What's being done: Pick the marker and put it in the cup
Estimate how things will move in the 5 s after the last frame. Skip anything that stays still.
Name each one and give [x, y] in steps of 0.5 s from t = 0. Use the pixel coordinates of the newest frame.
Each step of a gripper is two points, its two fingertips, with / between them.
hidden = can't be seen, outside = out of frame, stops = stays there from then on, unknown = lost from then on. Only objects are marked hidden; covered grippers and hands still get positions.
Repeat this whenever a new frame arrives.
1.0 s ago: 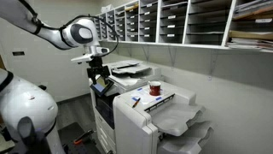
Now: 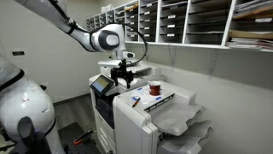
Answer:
orange and black marker: [136, 103] [136, 103] [136, 103] [135, 103] [132, 95] [130, 82] [134, 76] [135, 76] [136, 76] [137, 77] [139, 81]
gripper: [129, 88]/[118, 86] [137, 96]/[127, 93] [139, 102]/[131, 100] [137, 104]/[135, 103] [133, 97]/[131, 97] [131, 84]/[130, 83] [137, 78]/[136, 76] [139, 74]/[139, 72] [142, 76]/[143, 72] [138, 78]/[136, 70] [141, 84]/[137, 78]

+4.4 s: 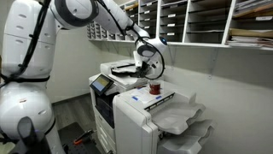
orange and black marker: [137, 77] [138, 80] [140, 84] [140, 86] [140, 86] [141, 86] [142, 87] [142, 86] [142, 82] [147, 75] [151, 77]
gripper: [139, 78]/[137, 70] [140, 82]/[136, 77] [141, 87]/[137, 83] [142, 88]/[138, 83] [142, 87]/[138, 83] [142, 87]/[139, 83] [143, 88]/[141, 85] [142, 88]/[141, 87] [141, 84]/[140, 83] [149, 76]/[148, 75] [159, 74]/[159, 74]

